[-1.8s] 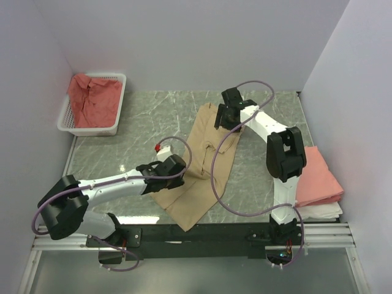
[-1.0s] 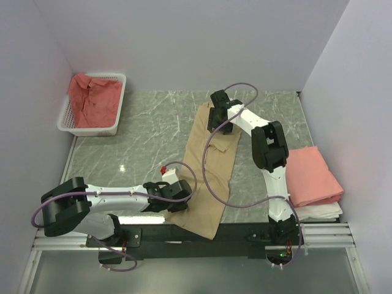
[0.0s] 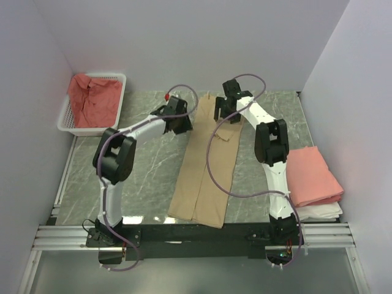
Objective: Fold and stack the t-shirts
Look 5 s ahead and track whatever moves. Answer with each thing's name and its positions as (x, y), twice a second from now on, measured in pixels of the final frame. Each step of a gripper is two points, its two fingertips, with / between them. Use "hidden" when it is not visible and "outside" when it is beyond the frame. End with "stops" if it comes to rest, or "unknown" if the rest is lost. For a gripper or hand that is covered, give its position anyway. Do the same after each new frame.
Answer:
tan t-shirt: (207, 163) (207, 163) (207, 163) (207, 163) (200, 157) (193, 150) (191, 148) stops
robot's left gripper: (186, 131)/(192, 129) (188, 115)/(195, 113) (194, 113)/(201, 111) (199, 112)/(201, 110) (188, 112)/(188, 112) (162, 106)/(163, 104) (150, 114)/(153, 109) (160, 178)/(163, 175) (161, 183)/(164, 181) (172, 183)/(172, 183) (174, 193)/(174, 193)
robot's right gripper: (217, 121)/(230, 122) (229, 116)/(242, 121) (236, 125)/(246, 131) (233, 121)/(241, 126) (225, 116)/(237, 122) (223, 117)/(234, 123) (224, 141)/(235, 146) (223, 183)/(232, 186) (226, 192)/(235, 194) stops

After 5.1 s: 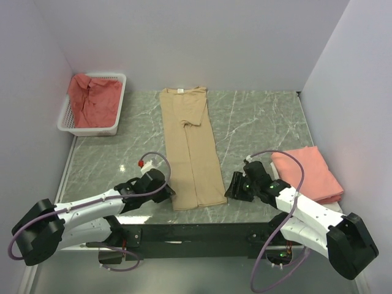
tan t-shirt: (191, 148) (191, 149) (191, 150) (191, 151) (191, 151) (190, 152) (189, 145) (189, 137) (189, 133) stops
robot's left gripper: (174, 193)/(174, 193) (179, 206)/(179, 206) (172, 209)/(176, 207) (173, 213)/(177, 211) (176, 212)/(176, 212) (172, 214)/(172, 214) (173, 178)/(173, 178) (179, 146)/(179, 146) (171, 139)/(171, 139) (169, 137)/(169, 137) (167, 135)/(167, 134)
robot's right gripper: (225, 195)/(233, 197) (223, 197)/(230, 199) (227, 202)/(228, 202) (226, 203)/(226, 203) (225, 203)/(225, 203) (223, 207)/(223, 207) (209, 174)/(209, 174) (203, 143)/(203, 143) (207, 132)/(207, 132) (210, 131)/(210, 131) (210, 129)/(212, 129)

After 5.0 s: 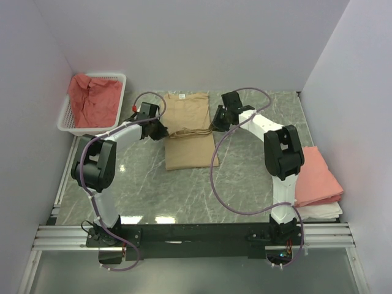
tan t-shirt: (189, 132) (189, 132) (189, 132) (189, 132) (189, 132) (189, 132) (189, 132) (189, 132) (192, 150) (194, 164) (194, 164)
robot's left gripper: (166, 135)/(168, 134) (166, 128)/(166, 128) (178, 154)/(178, 154) (180, 165)/(180, 165) (172, 169)/(172, 169) (165, 171)/(166, 170) (166, 170)/(170, 166) (169, 168)/(169, 168) (167, 193)/(167, 193) (166, 181)/(167, 180) (184, 163)/(184, 163)
robot's right gripper: (210, 128)/(212, 129) (207, 122)/(214, 125) (202, 153)/(207, 154) (203, 159)/(207, 160) (212, 162)/(214, 164) (218, 164)/(222, 166) (218, 162)/(224, 166) (217, 164)/(217, 164) (221, 193)/(221, 193) (224, 186)/(229, 188) (197, 161)/(197, 161)

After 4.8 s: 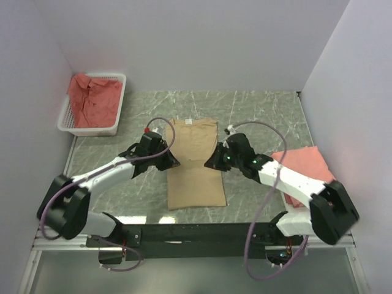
robot's left gripper: (180, 164)/(180, 164) (189, 161)/(189, 161) (187, 162)/(187, 162) (183, 160)/(183, 160) (179, 160)/(179, 160) (174, 159)/(174, 159) (171, 163)/(171, 163) (170, 163)/(170, 163) (160, 156)/(164, 153) (155, 195)/(160, 191) (161, 208)/(167, 203)
robot's right gripper: (205, 165)/(206, 165) (194, 166)/(194, 166) (192, 163)/(192, 163) (198, 160)/(198, 160) (201, 159)/(201, 159) (205, 159)/(205, 159) (209, 159)/(209, 159) (213, 160)/(213, 160) (219, 154)/(219, 154) (223, 184)/(226, 186) (227, 202)/(231, 204)

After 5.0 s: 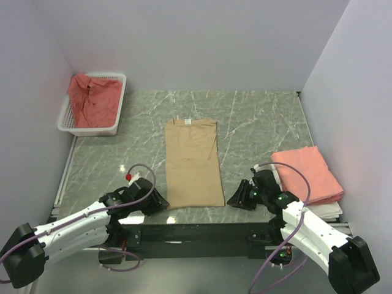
tan t-shirt: (194, 164) (194, 164) (194, 164) (194, 164) (194, 164) (194, 168) (193, 162) (192, 152) (193, 147) (192, 144) (192, 143)
robot's left gripper: (162, 208)/(168, 204) (166, 212)/(171, 208) (167, 212)/(171, 208) (167, 209)/(170, 207) (166, 207)/(168, 206) (165, 210)/(165, 210) (171, 193)/(171, 193) (169, 155)/(169, 155) (168, 134)/(168, 134) (168, 122)/(168, 122) (159, 121)/(164, 116)
robot's right gripper: (227, 203)/(231, 204) (222, 205)/(226, 207) (220, 203)/(223, 205) (220, 203)/(223, 204) (222, 204)/(222, 204) (222, 207)/(222, 207) (223, 191)/(223, 191) (218, 158)/(218, 158) (220, 135)/(220, 135) (214, 119)/(214, 119) (212, 116)/(219, 121)

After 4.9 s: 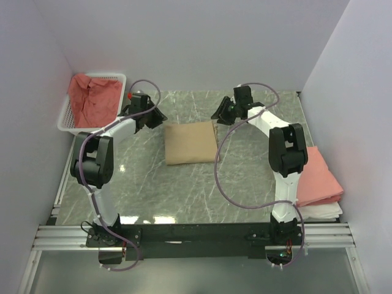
tan t-shirt: (192, 143) (192, 143) (192, 143) (192, 143) (196, 143) (202, 143) (220, 143) (252, 142) (272, 141) (286, 141) (293, 140)
robot's left gripper: (162, 121)/(166, 118) (168, 122)/(168, 122) (196, 146)/(196, 146) (201, 154)/(201, 154) (200, 154)/(200, 154) (199, 149)/(199, 149) (193, 136)/(193, 136) (191, 140)/(191, 140) (191, 137)/(191, 137) (188, 136)/(188, 136) (185, 135)/(185, 135)
robot's right gripper: (212, 118)/(217, 121) (213, 129)/(223, 133) (212, 135)/(222, 139) (207, 138)/(217, 141) (207, 139)/(212, 140) (217, 141)/(217, 141) (242, 146)/(242, 146) (274, 141)/(274, 141) (294, 139)/(294, 139) (305, 132)/(305, 132) (310, 128)/(310, 128)

